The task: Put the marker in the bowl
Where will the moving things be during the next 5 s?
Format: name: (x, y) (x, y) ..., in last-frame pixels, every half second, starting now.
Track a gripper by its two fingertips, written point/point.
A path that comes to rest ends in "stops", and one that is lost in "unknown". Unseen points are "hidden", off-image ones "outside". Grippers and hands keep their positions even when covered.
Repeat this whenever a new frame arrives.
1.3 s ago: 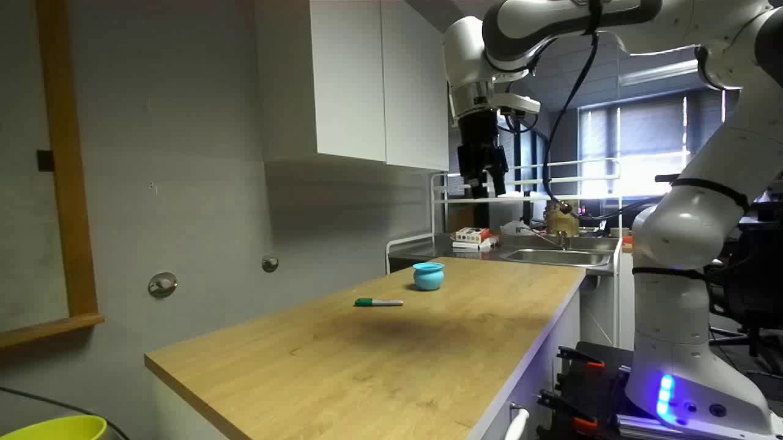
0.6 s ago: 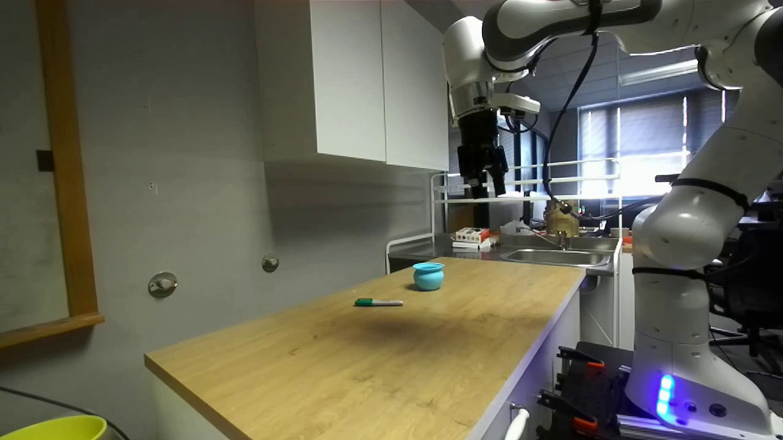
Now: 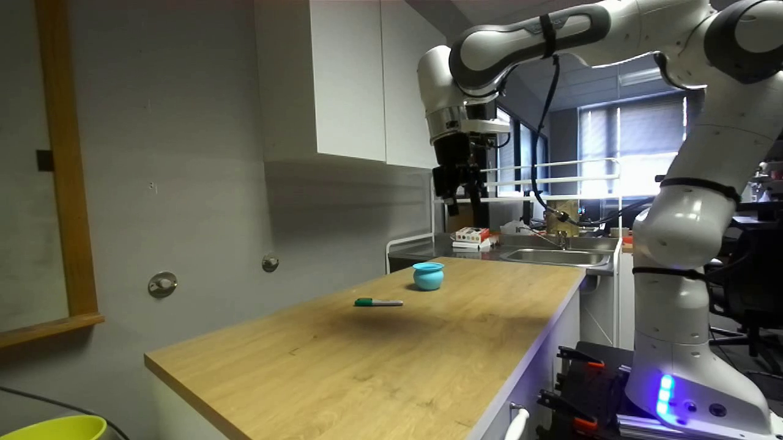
green-capped marker: (378, 303) (378, 303) (378, 303) (378, 303) (378, 303) (378, 303) (378, 303) (378, 296) (378, 281) (383, 249) (396, 232)
gripper: (477, 209)/(456, 215) (435, 225)/(416, 234) (401, 250)/(388, 257) (392, 271)/(387, 277) (388, 276)/(383, 285) (383, 291)/(377, 300) (380, 299)/(377, 305) (378, 300)/(377, 303) (377, 282)/(375, 284) (382, 244)/(380, 247) (396, 229)/(392, 232)

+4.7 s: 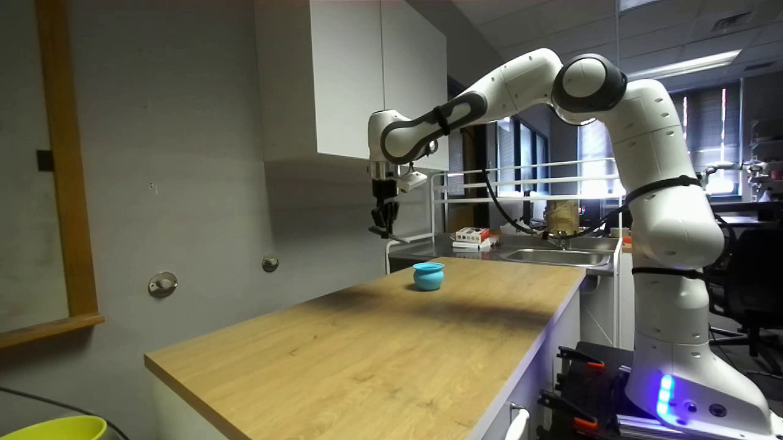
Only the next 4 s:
green-capped marker: (388, 236) (403, 229) (421, 226) (430, 228) (431, 238) (432, 248) (433, 258) (431, 264) (431, 266)
gripper: (388, 234)/(385, 236) (404, 228)/(399, 230) (423, 222)/(417, 224) (432, 224)/(426, 225) (433, 234)/(426, 235) (435, 236)/(428, 237) (433, 246)/(426, 247) (427, 249)/(421, 250) (432, 248)/(413, 253)

